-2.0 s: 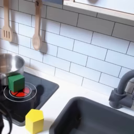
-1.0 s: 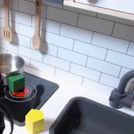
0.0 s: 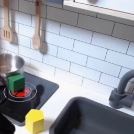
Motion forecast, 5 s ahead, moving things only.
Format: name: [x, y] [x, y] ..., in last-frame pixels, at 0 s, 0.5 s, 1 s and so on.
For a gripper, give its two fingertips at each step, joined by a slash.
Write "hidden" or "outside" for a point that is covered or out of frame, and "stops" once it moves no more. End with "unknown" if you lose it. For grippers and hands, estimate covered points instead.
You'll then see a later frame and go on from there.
black robot gripper: outside outside outside outside [2, 105]/[5, 104] [1, 92]/[2, 91] [3, 73]/[6, 73] [2, 61]/[5, 60] [0, 54]/[2, 53] outside outside

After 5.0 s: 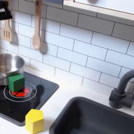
black robot gripper: outside [0, 30]/[1, 29] [0, 26]/[1, 24] [1, 19]/[3, 18] [3, 14]/[6, 13] [5, 10]/[9, 9] [8, 6]/[12, 5] [9, 4]/[13, 3] [9, 2]/[13, 1] outside outside

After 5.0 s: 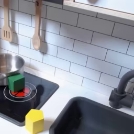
black robot gripper: outside outside outside outside outside outside [13, 3]/[17, 2] [10, 9]/[15, 8] [9, 13]/[13, 12] outside outside

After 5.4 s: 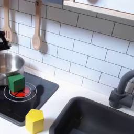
black robot gripper: outside outside outside outside outside outside [5, 72]/[9, 71] [25, 91]/[30, 90] [26, 112]/[31, 110] outside outside

